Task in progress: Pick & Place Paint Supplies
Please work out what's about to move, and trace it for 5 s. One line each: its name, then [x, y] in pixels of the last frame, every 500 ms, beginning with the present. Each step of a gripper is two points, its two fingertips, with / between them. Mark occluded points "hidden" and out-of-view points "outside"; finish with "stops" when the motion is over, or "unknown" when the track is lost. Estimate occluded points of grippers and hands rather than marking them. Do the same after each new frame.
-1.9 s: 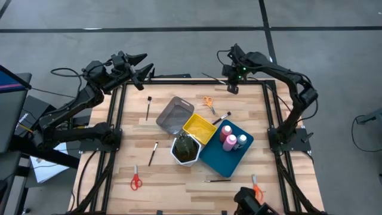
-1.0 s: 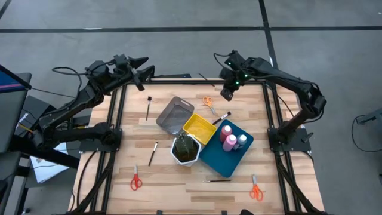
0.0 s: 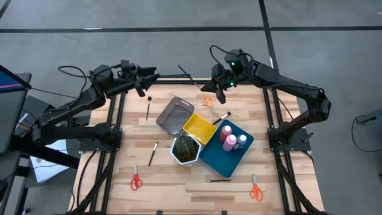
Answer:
thin black paintbrush: [190, 78] [187, 70] [186, 70] [182, 74] [181, 73] [181, 71] [177, 67] [177, 86] [178, 100] [178, 109] [177, 114]
robot's left gripper: [157, 69]/[160, 75] [172, 75]/[173, 82] [182, 72]/[182, 78] [182, 68]/[181, 75] [183, 68]/[182, 74] [182, 70]/[182, 71] [180, 68]/[180, 68] [176, 87]/[176, 87] [181, 98]/[181, 98] [179, 110]/[179, 110] [177, 114]/[177, 114]
robot's right gripper: [201, 90]/[201, 90] [197, 83]/[197, 83] [196, 85]/[196, 85] [193, 90]/[193, 90] [192, 86]/[192, 86] [191, 86]/[191, 86] [191, 85]/[191, 84] [195, 83]/[194, 79] [203, 77]/[202, 73] [213, 70]/[212, 66] [213, 70]/[212, 66]

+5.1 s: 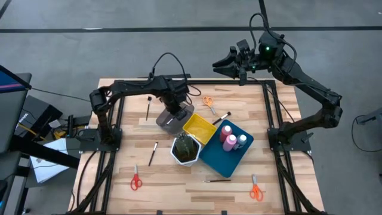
robot's left gripper: [177, 115]/[177, 115] [175, 119]/[175, 119] [175, 118]/[176, 120] [174, 108]/[176, 111] [162, 86]/[166, 87] [154, 78]/[159, 79] [149, 84]/[156, 85] [147, 98]/[153, 99] stops

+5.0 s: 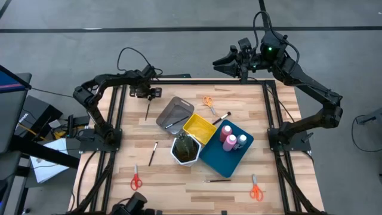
wide-bristled black paintbrush: [148, 108] [149, 108] [150, 105] [152, 102] [159, 99] [168, 108] [174, 117] stops
robot's left gripper: [148, 98]/[154, 98] [150, 101]/[153, 101] [152, 101]/[153, 101] [154, 91]/[155, 91] [161, 85]/[161, 85] [173, 91]/[173, 91] [185, 104]/[185, 104] [182, 111]/[182, 111] stops

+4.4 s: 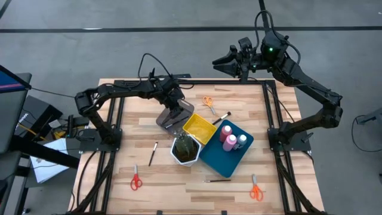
robot's left gripper: [181, 110]/[181, 110] [182, 110]/[182, 110] [182, 108]/[183, 111] [173, 101]/[175, 103] [158, 114]/[161, 115] [150, 129]/[154, 129] [153, 139]/[156, 140] [153, 141]/[156, 142] [156, 143]/[159, 143] stops

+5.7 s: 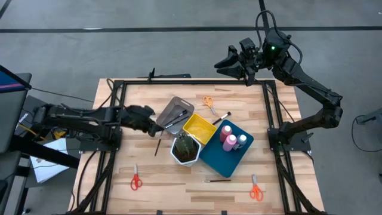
black paintbrush with silver ferrule: [159, 142] [167, 121] [171, 121] [176, 120] stops
robot's left gripper: [164, 129]/[164, 129] [170, 108]/[170, 108] [183, 99]/[183, 99] [183, 108]/[183, 108] [180, 112]/[180, 112] [180, 112]/[180, 112] [180, 111]/[181, 113] [178, 102]/[180, 106] [159, 107]/[162, 109] [148, 125]/[152, 127] [137, 147]/[142, 148]

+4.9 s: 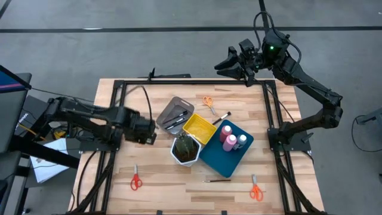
robot's left gripper: [139, 142]/[144, 143] [134, 165]/[139, 165] [131, 170]/[135, 169] [134, 175]/[138, 175] [135, 175]/[138, 175] [134, 174]/[137, 173] [133, 173]/[137, 173] [134, 174]/[137, 174] [137, 172]/[137, 172] stops

